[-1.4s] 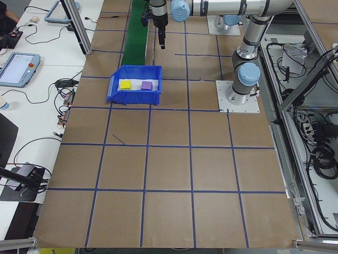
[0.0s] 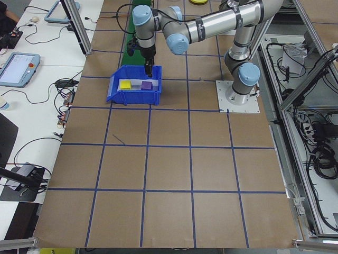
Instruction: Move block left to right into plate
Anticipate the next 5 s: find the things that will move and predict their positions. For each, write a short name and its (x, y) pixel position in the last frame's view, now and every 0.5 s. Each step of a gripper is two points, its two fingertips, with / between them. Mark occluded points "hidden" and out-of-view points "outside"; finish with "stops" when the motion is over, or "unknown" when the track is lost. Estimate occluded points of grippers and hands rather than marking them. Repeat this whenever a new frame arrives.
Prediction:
purple block: (147, 86) (147, 86) (147, 86) (147, 85) (145, 83) (142, 75) (137, 60) (133, 48) (133, 52) hidden hidden
robot's left gripper: (150, 76)/(152, 65) (146, 85)/(149, 74) (147, 87)/(151, 77) (146, 90)/(149, 80) (149, 89)/(150, 86) (146, 72)/(147, 70) (143, 52)/(144, 50) (136, 49)/(136, 47) (134, 56)/(136, 46) (132, 53)/(135, 43) (129, 64)/(129, 52)

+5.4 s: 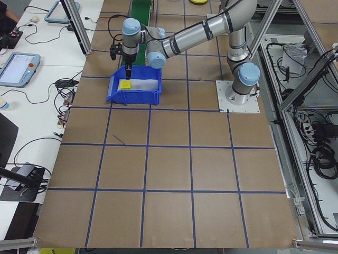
yellow block: (125, 85) (125, 85) (126, 78) (127, 70) (128, 62) (130, 55) (132, 48) (132, 48) (133, 48) (134, 46) (134, 43)
robot's left gripper: (128, 78)/(128, 66) (126, 87)/(126, 76) (125, 92)/(125, 83) (126, 86)/(126, 82) (130, 57)/(130, 53) (136, 37)/(136, 33) (133, 50)/(134, 40) (134, 52)/(134, 42) (142, 50)/(141, 41) (160, 51)/(158, 42) (158, 54)/(155, 45)
robot's right gripper: outside outside outside outside (149, 1)/outside (146, 6)/(148, 5) (143, 6)/(146, 5) (142, 6)/(143, 5) (143, 6)/(144, 5) (140, 4)/(141, 3) (139, 5)/(140, 4)

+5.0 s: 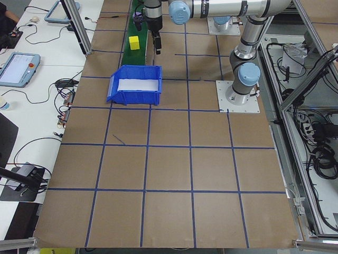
purple block: (138, 17) (138, 15) (139, 12) (139, 10) (140, 8) (140, 7) hidden hidden hidden hidden hidden
yellow block: (134, 43) (135, 40) (136, 37) (136, 34) (136, 31) (137, 28) (137, 25) (138, 22) (138, 19) (139, 16) (139, 14)
robot's right gripper: (139, 5)/(140, 4) (139, 5)/(140, 4) (139, 5)/(140, 5) (139, 6)/(140, 6) (138, 9)/(139, 9) (140, 6)/(140, 5) outside outside outside outside outside

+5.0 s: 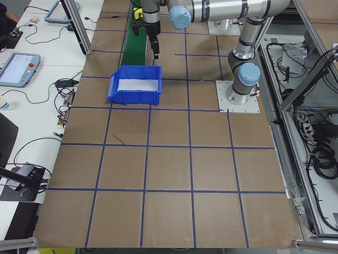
yellow block: (139, 14) (139, 11) (140, 9) (140, 7) (141, 4) hidden hidden hidden hidden hidden hidden
robot's right gripper: outside outside (142, 1)/outside (141, 7)/(140, 6) (142, 7)/(141, 4) outside outside outside outside outside outside

